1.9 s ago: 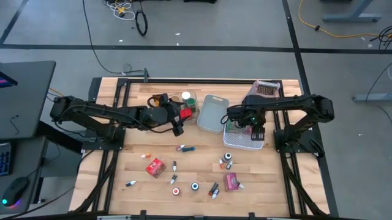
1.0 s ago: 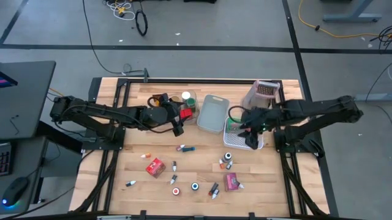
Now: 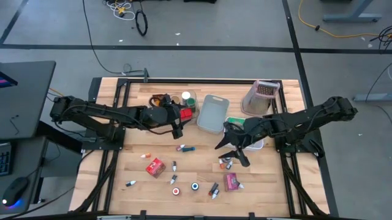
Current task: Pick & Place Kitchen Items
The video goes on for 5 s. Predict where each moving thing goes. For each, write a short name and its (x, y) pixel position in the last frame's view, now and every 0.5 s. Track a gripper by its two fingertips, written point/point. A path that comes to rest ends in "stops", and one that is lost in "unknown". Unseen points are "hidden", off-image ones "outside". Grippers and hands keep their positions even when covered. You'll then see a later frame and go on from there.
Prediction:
red tea box: (156, 167) (156, 167) (156, 167) (156, 167) (156, 167) (156, 167) (156, 167) (162, 162) (182, 148) (192, 139) (194, 135)
robot's left gripper: (187, 107)/(191, 120) (188, 113)/(192, 125) (188, 129)/(188, 144) (158, 149)/(161, 161) (144, 155)/(151, 165) (144, 158)/(150, 166) (148, 162)/(152, 168) (157, 160)/(157, 160) (179, 145)/(179, 145) (188, 139)/(188, 139) (191, 135)/(191, 135)
robot's right gripper: (218, 157)/(215, 149) (213, 154)/(210, 144) (203, 143)/(204, 131) (200, 144)/(200, 131) (200, 144)/(199, 131) (200, 144)/(199, 131) (200, 144)/(199, 131) (197, 143)/(197, 130) (194, 145)/(192, 135) (195, 139)/(194, 131) (197, 134)/(196, 128)

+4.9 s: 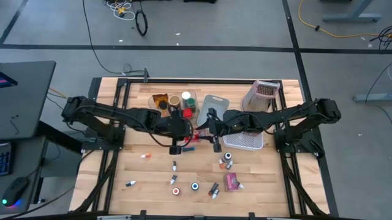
red tea box: (194, 136) (195, 135) (195, 134) (213, 134) (239, 134) (245, 134) (247, 137) (252, 139) stops
robot's left gripper: (191, 135)/(191, 135) (191, 135)/(191, 136) (193, 134)/(193, 134) (189, 124)/(190, 125) (187, 121)/(187, 121) stops
robot's right gripper: (196, 137)/(196, 129) (197, 131)/(197, 131) (197, 131)/(197, 131) (213, 130)/(213, 130) (245, 131)/(245, 131) (250, 130)/(250, 130) (251, 135)/(251, 134) (257, 139)/(258, 138) (263, 134)/(263, 134) (245, 134)/(245, 131) (229, 159)/(225, 148)

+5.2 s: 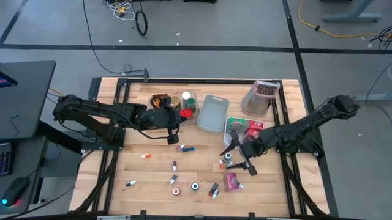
magenta tea box: (231, 182) (231, 182) (230, 182) (229, 183) (228, 184) (224, 183) (226, 139) (241, 126) (237, 131) (235, 134) (233, 135)
robot's right gripper: (226, 169)/(220, 156) (231, 174)/(225, 162) (238, 183)/(230, 173) (238, 181)/(230, 174) (234, 180)/(233, 179) (231, 177)/(231, 177) (239, 136)/(239, 136) (250, 125)/(250, 125) (243, 131)/(243, 130) (240, 135)/(240, 133) (237, 137)/(238, 132)

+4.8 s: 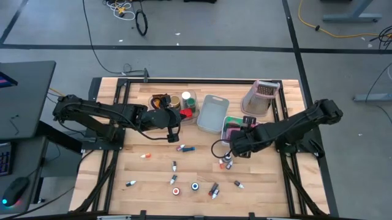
dark bottle with white cap: (227, 158) (227, 158) (227, 158) (227, 158) (226, 159) (221, 158) (217, 157) (214, 146) (219, 104) (223, 103) hidden
robot's left gripper: (186, 116)/(186, 116) (186, 117)/(186, 118) (180, 123)/(180, 124) (178, 125)/(178, 125) stops
robot's right gripper: (239, 136)/(240, 133) (233, 138)/(233, 132) (232, 150)/(231, 144) (227, 161)/(226, 156) (224, 158)/(223, 152) (227, 156)/(227, 150) (227, 156)/(227, 154) (215, 146)/(215, 144) (218, 102)/(219, 101) stops

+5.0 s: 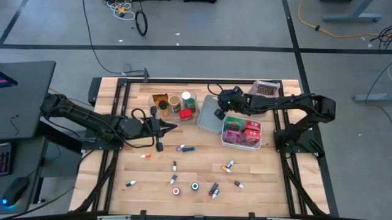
blue bottle with white cap: (195, 186) (195, 186) (195, 186) (195, 186) (195, 186) (195, 186) (195, 186) (195, 186) (195, 186) (200, 178) (210, 143)
robot's left gripper: (177, 126)/(177, 126) (177, 126)/(177, 126) (178, 128)/(178, 129) (194, 150)/(193, 155) (200, 191)/(196, 196) (198, 184)/(195, 190) (197, 182)/(194, 188) (198, 184)/(195, 190) (199, 185)/(196, 190) (204, 185)/(203, 187) (218, 141)/(218, 143)
robot's right gripper: (219, 101)/(220, 100) (219, 101)/(223, 96) (213, 118)/(214, 112) (211, 148)/(210, 142) (212, 151)/(211, 145) (212, 153)/(212, 147) (212, 153)/(212, 147) (212, 153)/(212, 147) (212, 153)/(212, 147) (212, 153)/(211, 147) (227, 153)/(227, 147)

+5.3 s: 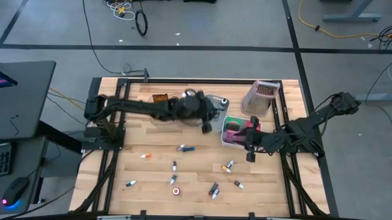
blue bottle with white cap: (216, 110) (215, 101) hidden hidden hidden (211, 101) stops
robot's left gripper: (219, 110)/(219, 111) (217, 94)/(218, 95) (216, 95)/(217, 96) (215, 94)/(216, 96) (212, 92)/(214, 95) (213, 90)/(216, 94) (207, 99)/(208, 105) (198, 145)/(196, 152) (184, 183)/(180, 189) (181, 184)/(177, 190) (178, 189)/(174, 194)

